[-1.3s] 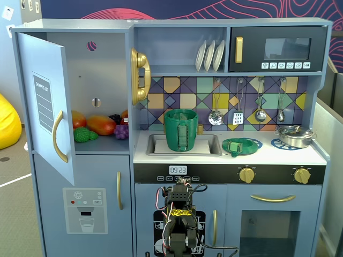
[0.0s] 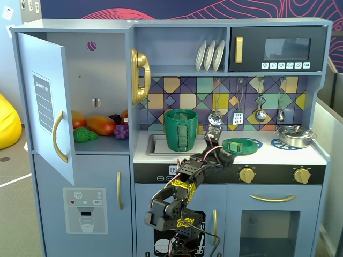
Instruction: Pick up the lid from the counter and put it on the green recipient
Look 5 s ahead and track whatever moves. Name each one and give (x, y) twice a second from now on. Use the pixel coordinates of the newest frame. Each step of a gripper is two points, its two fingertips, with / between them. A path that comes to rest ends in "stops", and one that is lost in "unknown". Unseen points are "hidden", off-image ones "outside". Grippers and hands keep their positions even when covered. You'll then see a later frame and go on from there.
green lid: (240, 147) (240, 147) (240, 147) (240, 147) (241, 143) (226, 128) (201, 106) (188, 101) (183, 107) (182, 112) (182, 114)
black robot gripper: (220, 152)/(232, 154) (229, 145)/(244, 147) (230, 145)/(243, 147) (231, 145)/(241, 147) (232, 142)/(241, 143) (218, 127)/(228, 129) (195, 108)/(206, 108) (183, 103)/(194, 104) (180, 108)/(191, 108) (179, 112)/(190, 113) (176, 114)/(192, 114)

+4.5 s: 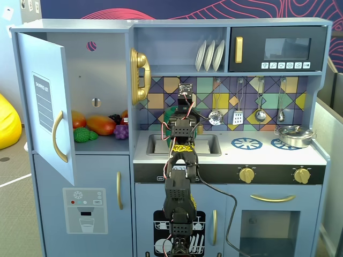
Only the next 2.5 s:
black robot gripper: (179, 112)/(190, 113) (176, 114)/(192, 114) (174, 114)/(192, 114) (178, 164)/(192, 164) (182, 183)/(187, 183) (180, 182)/(184, 182)

